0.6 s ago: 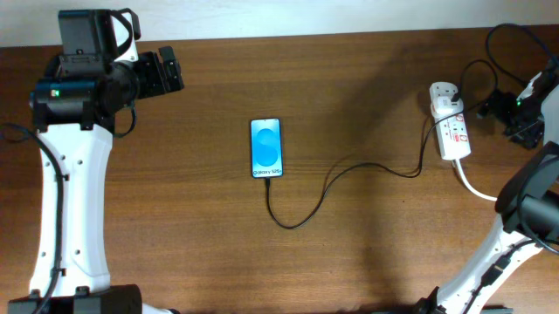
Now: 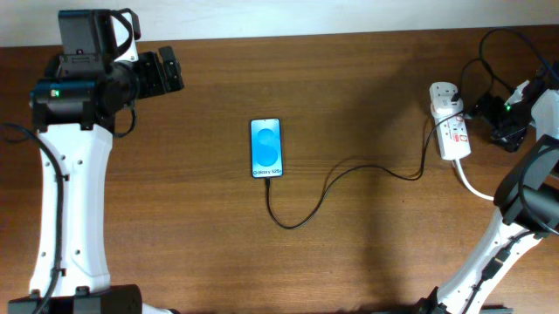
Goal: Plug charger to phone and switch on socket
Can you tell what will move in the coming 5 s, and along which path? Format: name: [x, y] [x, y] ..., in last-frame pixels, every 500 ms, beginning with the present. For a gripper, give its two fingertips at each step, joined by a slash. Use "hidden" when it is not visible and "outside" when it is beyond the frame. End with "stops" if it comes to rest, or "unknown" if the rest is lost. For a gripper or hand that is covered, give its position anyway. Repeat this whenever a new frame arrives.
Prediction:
robot's left gripper: [129, 79]/[176, 67] [129, 79]/[176, 67] [129, 79]/[176, 67] [128, 79]/[176, 67] [128, 79]/[176, 67] [128, 79]/[176, 67] [128, 79]/[175, 67] [128, 79]/[175, 67] [128, 79]/[175, 67] [128, 79]/[175, 67] [117, 89]/[167, 77]
robot's right gripper: [467, 114]/[494, 138] [463, 115]/[489, 140] [457, 119]/[485, 144] [495, 122]/[531, 155] [433, 231]/[480, 255] [428, 241]/[478, 257] [400, 229]/[452, 215] [384, 201]/[432, 183] [377, 195]/[421, 180] stops

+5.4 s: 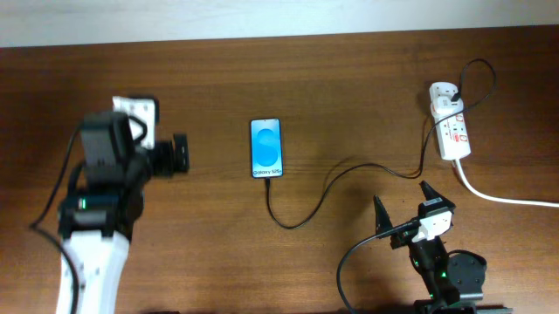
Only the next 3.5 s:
robot's left gripper: [131, 135]/[180, 134] [145, 189]/[193, 198] [149, 192]/[198, 198] [139, 203]/[185, 198] stops

